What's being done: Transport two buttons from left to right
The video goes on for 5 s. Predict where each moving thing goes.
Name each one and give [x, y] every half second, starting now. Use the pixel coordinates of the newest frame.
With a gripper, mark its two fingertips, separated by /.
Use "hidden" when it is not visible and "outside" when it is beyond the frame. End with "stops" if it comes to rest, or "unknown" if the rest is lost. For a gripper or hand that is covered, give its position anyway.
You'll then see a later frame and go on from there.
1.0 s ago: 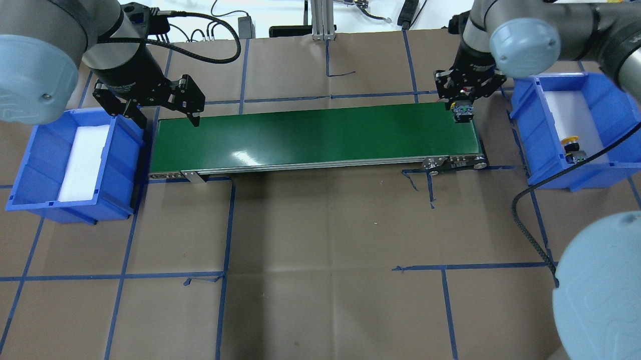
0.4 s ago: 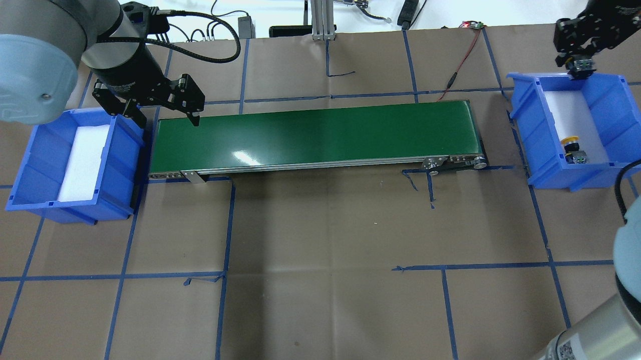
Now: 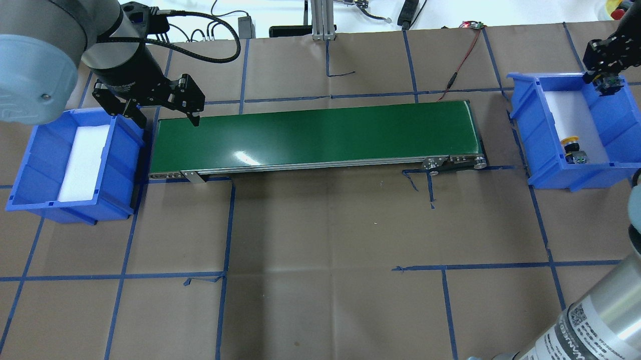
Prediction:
red-capped push button: [608, 82] [591, 100] [579, 113] [569, 118] [564, 119] stops
robot's right gripper: [588, 80]/[606, 78] [576, 98]/[592, 97] [563, 113]/[579, 112] [559, 118]/[574, 117] [554, 112]/[582, 110] [567, 92]/[601, 89] [564, 50]/[608, 43] [490, 53]/[540, 54] [450, 67]/[503, 65] [449, 83]/[503, 81] [450, 115]/[505, 112]

